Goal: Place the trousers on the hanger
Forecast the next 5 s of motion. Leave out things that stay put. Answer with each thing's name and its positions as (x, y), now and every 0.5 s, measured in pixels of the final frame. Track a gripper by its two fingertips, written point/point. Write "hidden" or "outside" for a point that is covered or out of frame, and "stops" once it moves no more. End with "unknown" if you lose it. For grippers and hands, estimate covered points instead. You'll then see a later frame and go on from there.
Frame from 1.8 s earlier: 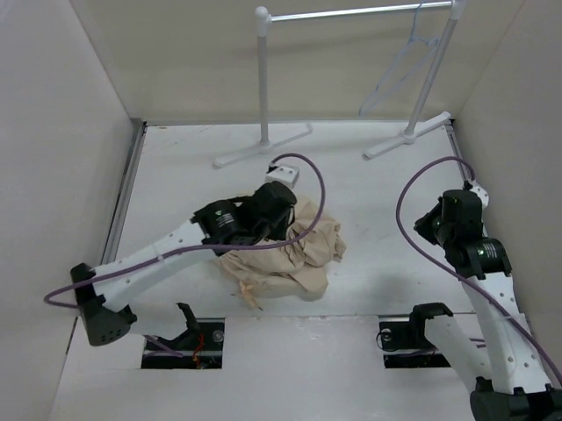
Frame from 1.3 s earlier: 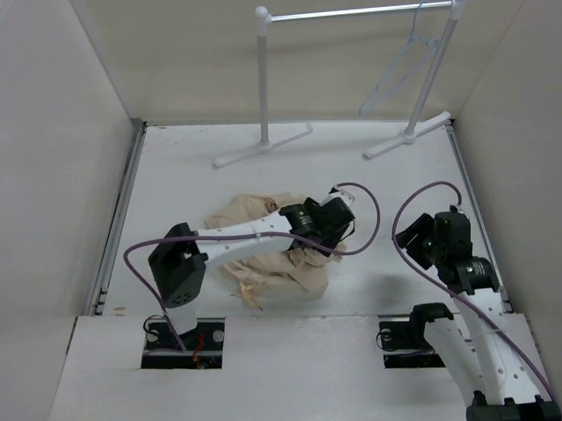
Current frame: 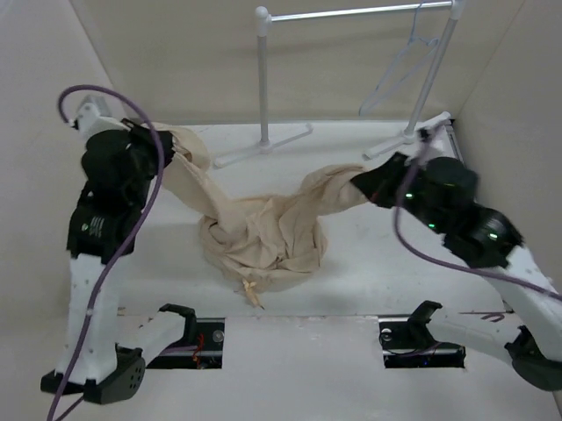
beige trousers: (258, 219) (260, 214) (255, 221) (248, 231) (248, 232) (243, 230) (247, 224) (289, 216) (312, 219) (304, 223) (303, 224)
robot's left gripper: (168, 133)/(169, 132) (117, 142)/(118, 140) (147, 172)/(167, 156) (244, 190)/(262, 180) (249, 174)/(258, 172) (219, 148)/(221, 147) (179, 134)/(180, 133) (122, 114)/(124, 113) (145, 120)/(146, 118) (151, 128)/(152, 127) (149, 130)/(151, 129)
robot's right gripper: (353, 177)/(353, 177) (348, 75)/(348, 75) (262, 138)/(285, 139) (328, 133)/(328, 133) (339, 244)/(357, 246) (333, 262)/(349, 271) (335, 224)/(335, 224) (409, 191)/(409, 191) (379, 156)/(379, 156) (400, 183)/(401, 184) (378, 235)/(390, 244)

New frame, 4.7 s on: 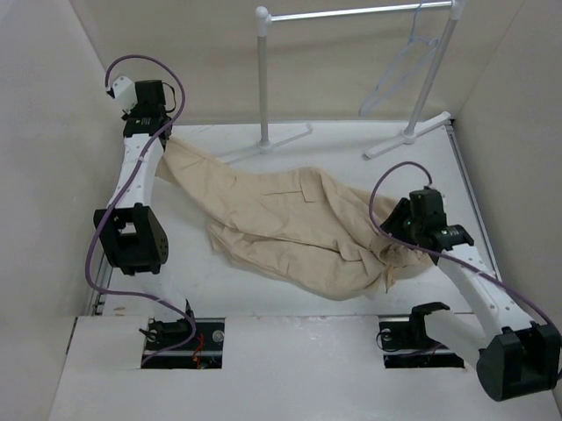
beige trousers: (303, 224) (303, 224) (302, 224) (300, 220) (304, 216) (308, 203) stops
robot's left gripper: (150, 126)/(152, 125) (146, 129)/(147, 127) (145, 133)/(147, 131) (108, 147)/(109, 145) (138, 124)/(139, 122) (163, 181)/(177, 167) (200, 238)/(207, 223) (199, 220)/(199, 218) (206, 234)/(209, 231) (182, 254)/(193, 243) (200, 253)/(214, 244)
robot's right gripper: (382, 226)/(395, 234) (384, 236)/(397, 246) (383, 243)/(383, 243) (430, 211)/(430, 211) (429, 165)/(429, 165) (413, 149)/(418, 156) (356, 227)/(362, 230) (355, 242)/(367, 248) (350, 244)/(361, 250) (357, 240)/(362, 243) (352, 240)/(364, 245)

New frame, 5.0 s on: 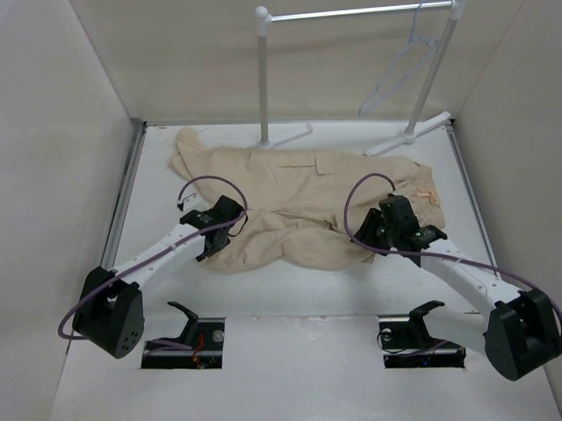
beige trousers: (306, 203) (299, 204) (286, 209) (284, 210) (284, 210) (282, 210) (280, 212) (279, 212) (280, 212) (283, 213) (286, 216)
robot's left gripper: (201, 252)/(213, 244) (149, 250)/(150, 247) (124, 271)/(127, 254) (168, 181)/(173, 172) (174, 167)/(174, 166) (134, 131)/(135, 129) (132, 216)/(136, 207) (140, 180)/(148, 166) (152, 171)/(153, 169) (181, 184)/(188, 173) (171, 271)/(180, 254)
robot's right gripper: (352, 240)/(363, 245) (351, 239)/(364, 245) (349, 243)/(363, 249) (356, 245)/(360, 248) (368, 236)/(379, 244) (369, 234)/(380, 242) (368, 231)/(381, 241) (373, 236)/(374, 237) (405, 231)/(415, 243) (419, 236)/(420, 237) (449, 227)/(449, 227)

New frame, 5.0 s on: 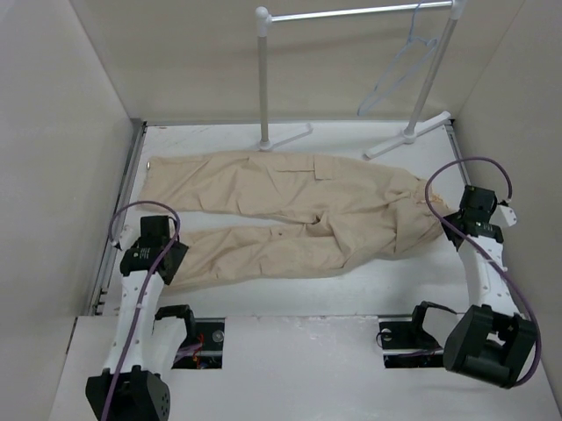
beige trousers: (286, 216) (287, 216) (307, 220) (306, 220) (306, 220) (292, 217) (291, 217) (291, 217) (291, 217) (296, 216) (295, 211)
robot's left gripper: (171, 271)/(180, 255) (172, 269)/(173, 267) (168, 255)/(175, 240) (179, 249)/(192, 234) (190, 240)/(192, 238) (136, 220)/(137, 218) (131, 215)/(143, 201) (142, 287)/(147, 268) (149, 283)/(150, 274) (157, 267)/(157, 265) (146, 256)/(146, 254)
robot's right gripper: (449, 227)/(449, 227) (451, 216)/(451, 216) (472, 217)/(472, 217) (450, 223)/(450, 223) (445, 222)/(445, 222) (447, 225)/(447, 225) (449, 229)/(453, 240) (414, 199)/(428, 215) (404, 227)/(415, 242) (428, 256)/(433, 271) (435, 256)/(435, 256)

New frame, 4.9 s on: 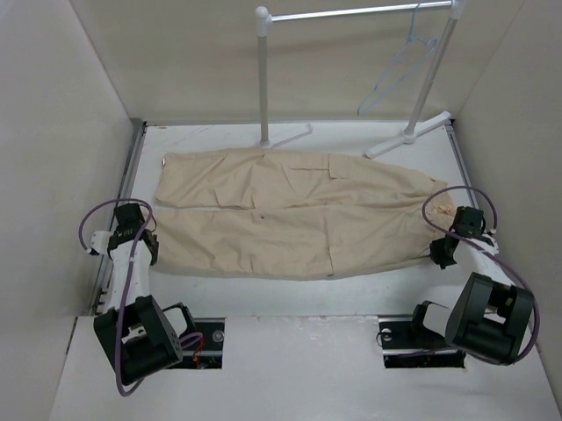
beige trousers: (295, 215) (295, 202) (301, 189) (304, 183) (303, 182) (302, 182) (303, 201) (321, 225) (302, 227) (269, 231) (261, 235)
robot's left gripper: (150, 257)/(150, 255) (123, 230)/(124, 228) (143, 155)/(144, 153) (151, 142)/(158, 135) (184, 141)/(198, 128) (174, 178)/(183, 165) (162, 202)/(171, 188) (212, 240)/(226, 229) (172, 215)/(184, 196) (126, 220)/(131, 197) (169, 216)/(180, 199)
robot's right gripper: (434, 257)/(434, 257) (438, 236)/(438, 236) (441, 179)/(441, 179) (424, 156)/(429, 166) (437, 172)/(447, 192) (431, 198)/(436, 213) (450, 211)/(450, 211) (482, 185)/(482, 185) (366, 137)/(366, 137) (185, 221)/(202, 217) (302, 189)/(304, 189)

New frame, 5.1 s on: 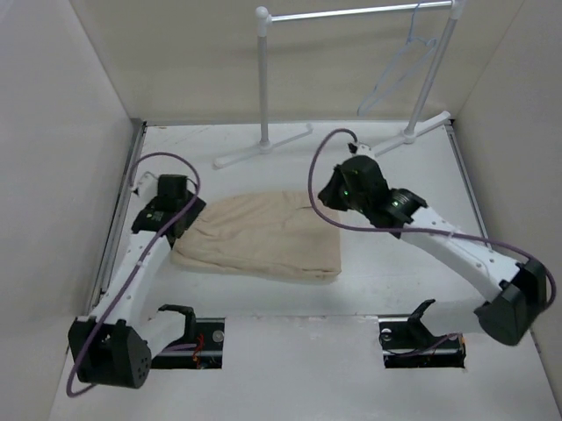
light blue wire hanger: (400, 67) (400, 67) (400, 67) (400, 67) (399, 68) (398, 71) (385, 113) (372, 171) (371, 185) (368, 190) (345, 216)
robot's left gripper: (184, 221)/(197, 205) (196, 257)/(210, 243) (189, 244)/(201, 229) (246, 204)/(248, 202) (253, 212)/(261, 208) (252, 202)/(265, 195) (281, 133)/(297, 125) (351, 164)/(366, 161) (358, 168)/(370, 166) (369, 178)/(371, 178) (340, 205)/(342, 204)
robot's right gripper: (318, 196)/(318, 196) (337, 263)/(341, 265) (338, 256)/(350, 261) (380, 112)/(383, 114) (371, 78)/(375, 82) (375, 64)/(375, 64) (358, 133)/(358, 133) (353, 192)/(353, 192) (354, 206)/(354, 206) (353, 208)/(353, 208) (366, 221)/(366, 221)

